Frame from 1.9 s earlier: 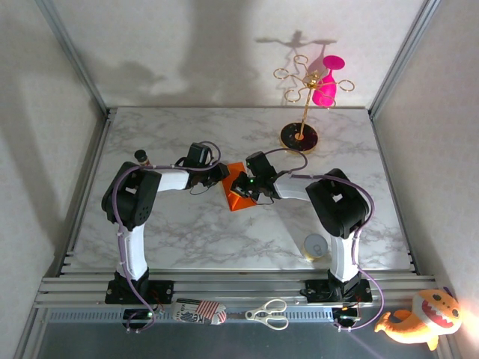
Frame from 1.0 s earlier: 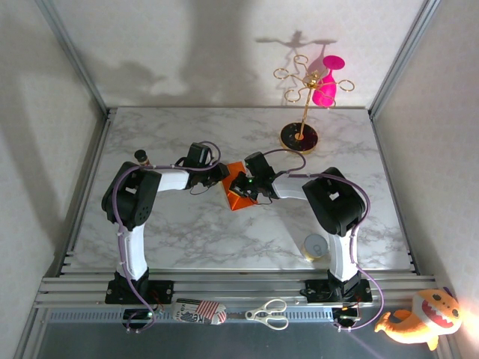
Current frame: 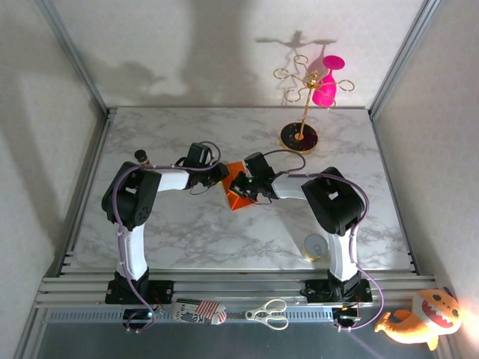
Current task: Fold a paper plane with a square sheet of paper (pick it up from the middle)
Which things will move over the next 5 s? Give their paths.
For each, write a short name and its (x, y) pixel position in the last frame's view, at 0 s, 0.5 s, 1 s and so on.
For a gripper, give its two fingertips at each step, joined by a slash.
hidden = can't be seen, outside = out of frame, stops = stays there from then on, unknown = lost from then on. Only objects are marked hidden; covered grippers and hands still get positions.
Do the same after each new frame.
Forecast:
robot's left gripper: (226, 176)/(229, 174) (226, 176)/(229, 174) (226, 176)/(229, 174) (226, 176)/(229, 174) (219, 172)/(225, 167) (204, 168)/(212, 160) (209, 179)/(215, 173) (214, 181)/(218, 176) (225, 187)/(226, 187) stops

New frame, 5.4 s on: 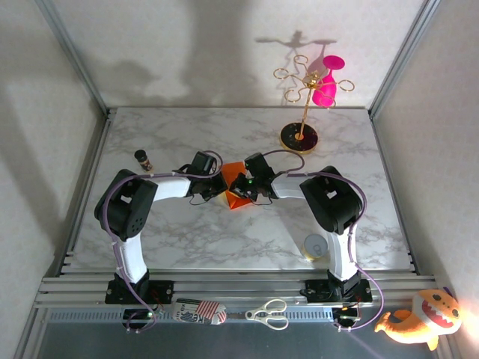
robot's left gripper: (225, 189)/(225, 189) (226, 188)/(226, 188) (226, 188)/(226, 188) (232, 195)/(234, 194) (237, 204)/(238, 203) (238, 199)/(239, 198) (236, 202)/(237, 202) (235, 204)/(236, 203) stops
robot's right gripper: (231, 191)/(231, 192) (238, 187)/(239, 187) (240, 191)/(241, 191) stops

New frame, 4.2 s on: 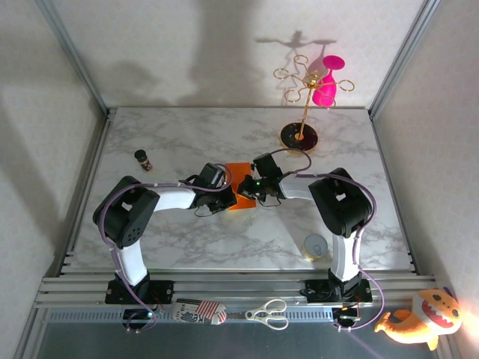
robot's right gripper: (238, 193)/(238, 193) (239, 194)/(240, 194) (239, 194)/(240, 194) (239, 194)/(239, 194) (239, 194)/(239, 194) (236, 190)/(236, 190) (236, 195)/(236, 195) (236, 195)/(236, 195) (249, 186)/(250, 186) (249, 177)/(249, 177) (241, 191)/(242, 191)

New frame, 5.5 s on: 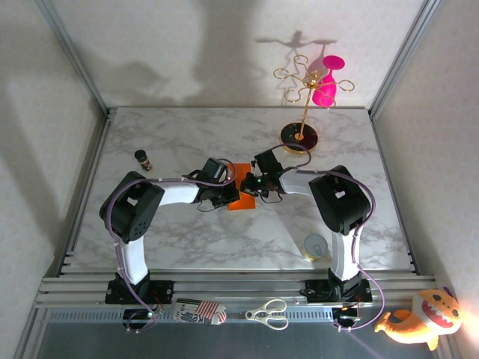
robot's left gripper: (239, 199)/(239, 199) (239, 199)/(239, 199) (231, 208)/(231, 208) (231, 194)/(231, 194) (233, 187)/(233, 187) (230, 189)/(230, 189) (230, 189)/(230, 189) (230, 189)/(230, 189) (230, 189)/(230, 189) (230, 189)/(230, 189) (215, 173)/(220, 169)
robot's right gripper: (241, 191)/(242, 191) (241, 191)/(241, 191) (241, 191)/(242, 191) (241, 190)/(242, 191) (250, 185)/(255, 189) (250, 184)/(256, 190) (247, 187)/(253, 191) (247, 187)/(251, 190) (243, 186)/(247, 190) (241, 188)/(243, 189) (243, 174)/(244, 174)

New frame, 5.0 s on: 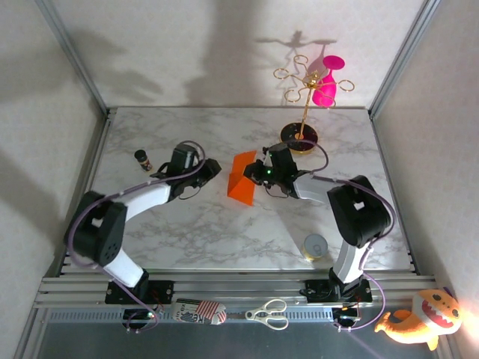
orange folded paper: (242, 177) (232, 156) (229, 153) (229, 154) (228, 156) (206, 154) (200, 165) (206, 178) (207, 180) (207, 180) (213, 182)
robot's left gripper: (214, 173)/(220, 168) (213, 172)/(222, 161) (220, 168)/(224, 160) (224, 166)/(225, 163) (223, 165)/(224, 163) (204, 160)/(205, 160) (196, 168)/(196, 168) (222, 181)/(233, 183) (182, 169)/(199, 160) (158, 173)/(175, 157) (167, 175)/(182, 159)
robot's right gripper: (243, 173)/(244, 173) (237, 154)/(237, 154) (233, 155)/(233, 155) (233, 158)/(233, 158) (234, 158)/(234, 159) (258, 148)/(270, 155) (280, 146)/(296, 155) (283, 150)/(298, 159) (232, 164)/(245, 169) (202, 181)/(213, 183) (212, 189)/(222, 192)

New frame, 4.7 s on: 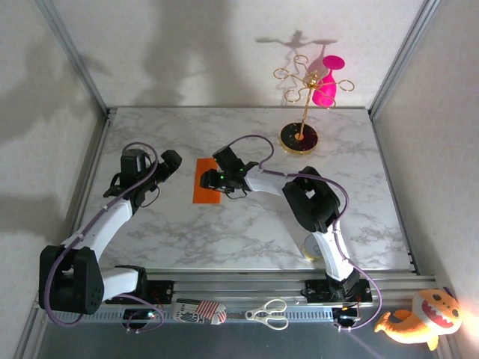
orange folded paper: (207, 180) (217, 183) (227, 186) (237, 188) stops
robot's left gripper: (161, 174)/(177, 158) (174, 178)/(189, 163) (200, 200)/(215, 185) (213, 210)/(225, 198) (221, 206)/(228, 200) (222, 202)/(229, 196) (223, 203)/(230, 198) (221, 201)/(229, 197) (223, 201)/(231, 197) (228, 201)/(237, 195) (228, 194)/(235, 189)
robot's right gripper: (203, 185)/(214, 187) (228, 194)/(238, 196) (236, 185)/(246, 188) (237, 189)/(246, 193) stops

